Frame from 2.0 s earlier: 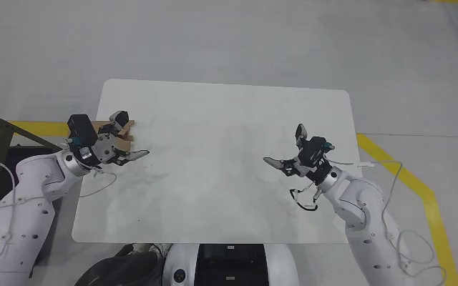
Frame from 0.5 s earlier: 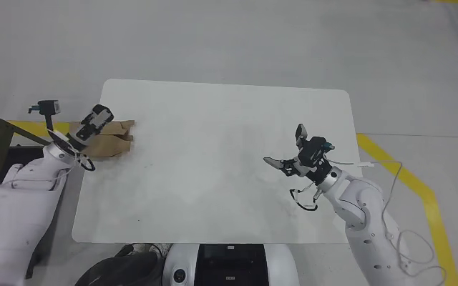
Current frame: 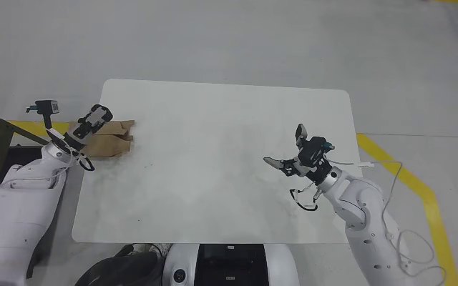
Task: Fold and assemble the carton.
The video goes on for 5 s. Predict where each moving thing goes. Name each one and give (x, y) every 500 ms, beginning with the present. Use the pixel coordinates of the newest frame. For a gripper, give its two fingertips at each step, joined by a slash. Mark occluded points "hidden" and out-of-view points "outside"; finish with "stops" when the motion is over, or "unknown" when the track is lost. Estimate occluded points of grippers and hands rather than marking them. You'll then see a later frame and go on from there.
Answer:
brown cardboard carton: (102, 138) (102, 138) (102, 138) (102, 138) (102, 138) (108, 131) (117, 119) (126, 108) (164, 115) (203, 128) (214, 129)
robot's left gripper: (106, 109)/(103, 110) (61, 121)/(41, 109) (46, 143)/(29, 124) (74, 148)/(60, 127) (85, 145)/(69, 125) (82, 133)/(80, 130) (65, 113)/(64, 113) (82, 81)/(82, 81) (158, 87)/(158, 87) (204, 101)/(204, 100) (208, 101)/(208, 101)

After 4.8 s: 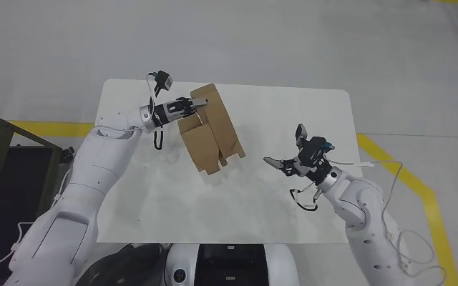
brown cardboard carton: (211, 129) (218, 128) (223, 128) (223, 129) (223, 129) (227, 129) (228, 128) (226, 129) (228, 130) (229, 131) (227, 136)
robot's left gripper: (208, 101)/(208, 101) (208, 96)/(208, 96) (220, 101)/(220, 101) (221, 100)/(221, 100) (220, 100)/(220, 100) (220, 103)/(220, 103) (216, 104)/(216, 104) (213, 101)/(213, 101) (216, 104)/(216, 104) (219, 108)/(219, 107) (215, 111)/(215, 108)
robot's right gripper: (262, 161)/(291, 126) (244, 179)/(268, 135) (232, 183)/(256, 139) (232, 166)/(249, 140) (230, 161)/(245, 140) (234, 151)/(246, 137) (239, 147)/(252, 133) (241, 149)/(257, 133) (240, 146)/(253, 133) (242, 141)/(247, 136) (245, 139)/(245, 139)

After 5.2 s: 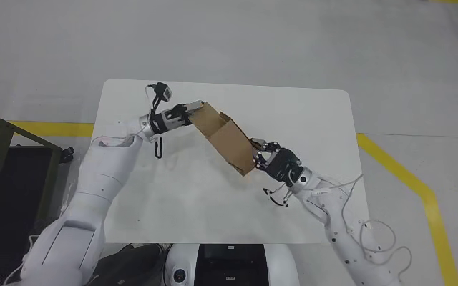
brown cardboard carton: (226, 139) (229, 154) (223, 162) (223, 162) (223, 162) (220, 167) (217, 171) (215, 171) (214, 170) stops
robot's left gripper: (205, 113)/(201, 102) (176, 115)/(167, 106) (194, 132)/(186, 127) (202, 143)/(198, 137) (200, 146)/(195, 137) (201, 158)/(193, 145) (207, 166)/(200, 152) (212, 170)/(206, 156) (214, 170)/(213, 164) (215, 168)/(215, 165) (214, 165)/(214, 165)
robot's right gripper: (244, 141)/(245, 140) (246, 149)/(247, 149) (239, 155)/(240, 154) (239, 155)/(239, 154) (239, 154)/(239, 154) (238, 156)/(238, 156) (232, 162)/(232, 162) (229, 163)/(229, 162) (230, 162)/(230, 162) stops

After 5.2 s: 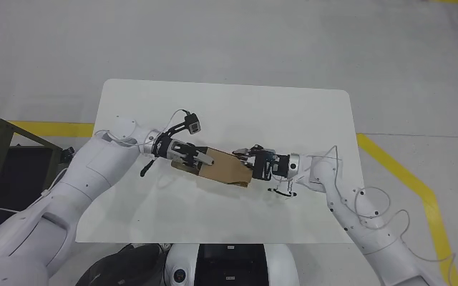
brown cardboard carton: (214, 166) (205, 156) (201, 157) (203, 152) (206, 146) (210, 145) (211, 145) (209, 150) (205, 156) (207, 155) (213, 152)
robot's left gripper: (214, 163)/(214, 163) (201, 152)/(201, 152) (196, 156)/(196, 156) (199, 153)/(199, 153) (201, 144)/(201, 144) (205, 143)/(205, 143) (211, 145)/(211, 145) (205, 147)/(205, 147) (202, 150)/(202, 150) (205, 153)/(205, 153) (206, 155)/(206, 155)
robot's right gripper: (230, 161)/(231, 154) (243, 170)/(257, 127) (241, 163)/(254, 129) (232, 167)/(248, 129) (228, 171)/(247, 131) (224, 173)/(243, 132) (221, 169)/(243, 128) (227, 179)/(244, 134) (225, 193)/(234, 145) (227, 190)/(236, 141) (225, 198)/(231, 147)

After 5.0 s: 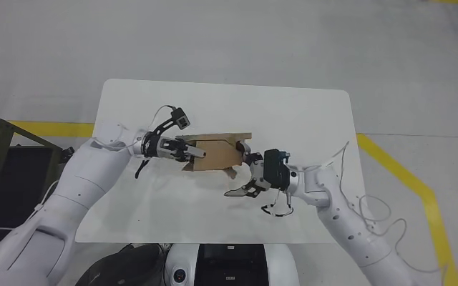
brown cardboard carton: (213, 152) (209, 165) (208, 168) (208, 171) (211, 174) (209, 167) (206, 160) (208, 160) (211, 164) (211, 161) (205, 156)
robot's left gripper: (206, 155)/(206, 155) (207, 160)/(207, 160) (206, 165)/(206, 165) (207, 170)/(207, 169) (209, 174)/(209, 174) (211, 175)/(211, 175) (201, 155)/(201, 155) (203, 160)/(203, 160) (213, 165)/(213, 164) (213, 161)/(213, 161) (202, 151)/(202, 151)
robot's right gripper: (225, 198)/(231, 147) (228, 195)/(232, 144) (236, 181)/(248, 131) (236, 173)/(246, 134) (236, 164)/(245, 132) (231, 168)/(240, 132) (239, 167)/(254, 122) (236, 163)/(254, 118) (226, 171)/(241, 122) (224, 169)/(242, 120) (243, 161)/(258, 122)

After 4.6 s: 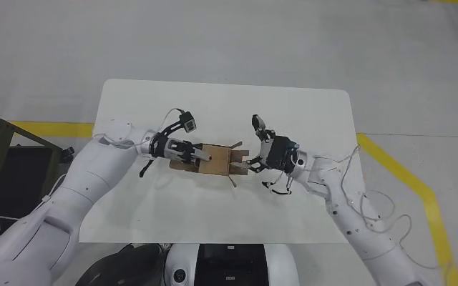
brown cardboard carton: (210, 160) (203, 155) (203, 156) (202, 158) (202, 159) (204, 159) (205, 159) (205, 160) (202, 160) stops
robot's left gripper: (211, 159)/(211, 159) (201, 155)/(201, 154) (199, 158)/(199, 158) (197, 156)/(197, 156) (198, 157)/(197, 157) stops
robot's right gripper: (229, 167)/(247, 118) (242, 163)/(254, 125) (242, 166)/(248, 136) (244, 165)/(248, 137) (245, 160)/(242, 145) (252, 162)/(245, 152) (244, 161)/(238, 155) (246, 159)/(237, 153) (237, 161)/(229, 154) (223, 163)/(219, 156) (214, 163)/(214, 160)

